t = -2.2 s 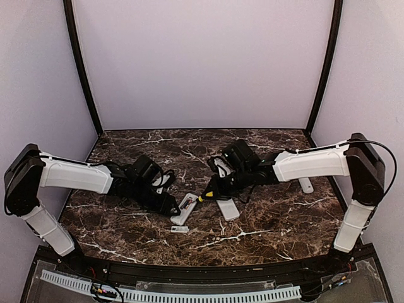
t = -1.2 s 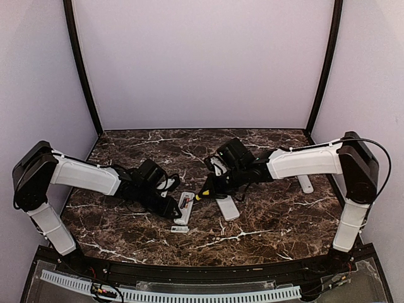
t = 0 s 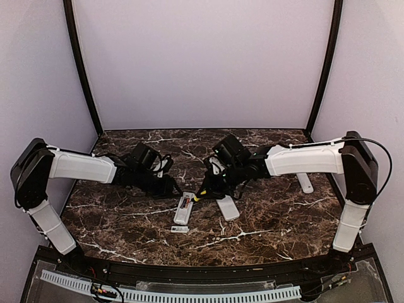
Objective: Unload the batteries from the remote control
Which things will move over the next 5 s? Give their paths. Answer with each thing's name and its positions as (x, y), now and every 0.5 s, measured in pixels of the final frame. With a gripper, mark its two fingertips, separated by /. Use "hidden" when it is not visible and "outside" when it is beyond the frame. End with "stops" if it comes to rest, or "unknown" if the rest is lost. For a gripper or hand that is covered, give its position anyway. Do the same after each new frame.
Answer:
yellow-handled screwdriver: (198, 197) (198, 198) (196, 197) (196, 195) (196, 194) (199, 191) (203, 188) (204, 189) (197, 192) (193, 195) (193, 197)
purple battery: (184, 202) (184, 202) (184, 202) (184, 202) (184, 202) (186, 199) (191, 195) (190, 196) (188, 197) stops
robot's left gripper: (174, 196)/(182, 194) (178, 197)/(185, 196) (178, 198)/(185, 197) (164, 190)/(179, 189) (160, 201)/(174, 200) (159, 201)/(173, 200) (159, 202)/(173, 201) (161, 204)/(175, 204) (163, 205)/(177, 206) (169, 207)/(183, 209) (172, 208)/(188, 212)
robot's right gripper: (198, 197)/(201, 197) (198, 197)/(201, 198) (197, 196)/(200, 197) (197, 194)/(200, 195) (197, 193)/(200, 193) (199, 191)/(202, 192) (203, 186)/(206, 187) (206, 187)/(208, 187) (196, 192)/(199, 191) (195, 196)/(198, 195) (193, 197)/(196, 196)

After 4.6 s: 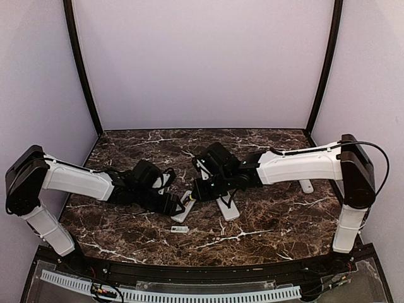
yellow-handled screwdriver: (193, 196) (193, 197) (194, 195) (195, 190) (199, 184) (211, 183) (217, 181) (222, 178) (228, 175) (230, 176) (224, 188)
purple battery: (187, 198) (186, 196) (187, 195) (189, 191) (190, 177) (193, 162) stops
robot's left gripper: (170, 208)/(184, 210) (172, 209)/(187, 213) (173, 210)/(185, 214) (174, 210)/(185, 214) (173, 210)/(184, 214) (172, 200)/(188, 205) (177, 197)/(194, 199) (185, 195)/(200, 198) (200, 200)/(211, 206) (193, 185)/(206, 189) (166, 201)/(181, 198)
robot's right gripper: (193, 196)/(196, 195) (193, 197)/(196, 196) (195, 194)/(198, 193) (196, 190)/(200, 189) (198, 185)/(201, 185) (212, 182)/(215, 181) (217, 180)/(220, 180) (221, 179)/(224, 179) (226, 175)/(229, 176) (234, 173)/(237, 173) (224, 187)/(228, 187)

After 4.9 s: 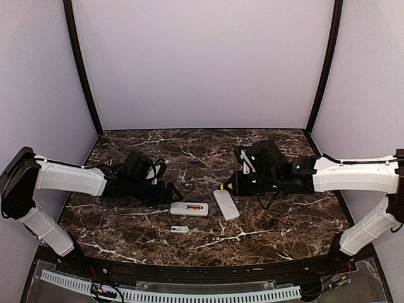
yellow-handled screwdriver: (225, 187) (219, 198) (215, 200) stops
robot's left gripper: (167, 201)/(182, 197) (166, 206)/(180, 202) (170, 206)/(180, 204) (173, 208)/(183, 206) (171, 207)/(183, 205) (174, 213)/(184, 210) (173, 214)/(183, 211) (177, 206)/(186, 205) (179, 204)/(188, 203) stops
robot's right gripper: (225, 186)/(228, 186) (219, 197)/(222, 198) (214, 198)/(217, 198) (215, 199)/(218, 199) (212, 188)/(214, 187) (214, 198)/(217, 197) (214, 197)/(217, 196) (213, 199)/(215, 198) stops

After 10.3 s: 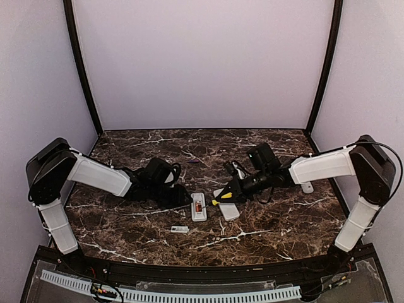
white remote with open battery compartment: (198, 207) (198, 208) (198, 209) (198, 210) (198, 210) (197, 212) stops
robot's left gripper: (184, 203)/(192, 201) (182, 204)/(191, 202) (182, 208)/(191, 206) (185, 210)/(192, 209) (187, 209)/(192, 208) (187, 209)/(192, 208) (188, 208)/(193, 207) (188, 208)/(193, 207) (176, 204)/(189, 204) (178, 209)/(191, 214) (181, 214)/(194, 222)

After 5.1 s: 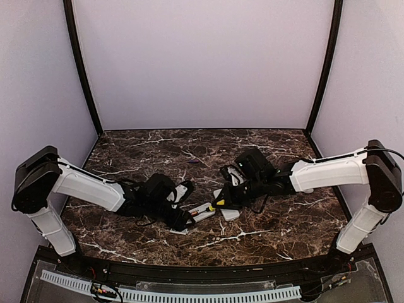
robot's left gripper: (182, 215)/(194, 223) (184, 217)/(193, 223) (185, 214)/(193, 220) (180, 216)/(194, 225) (177, 218)/(194, 230) (179, 223)/(194, 237) (182, 224)/(192, 233) (181, 216)/(192, 223) (183, 213)/(194, 219) stops
robot's right gripper: (213, 206)/(216, 206) (212, 206)/(215, 207) (214, 201)/(217, 202) (214, 201)/(217, 202) (213, 202)/(216, 202) (213, 202)/(216, 203) (213, 201)/(216, 202) (213, 194)/(216, 195) (208, 201)/(211, 202) stops

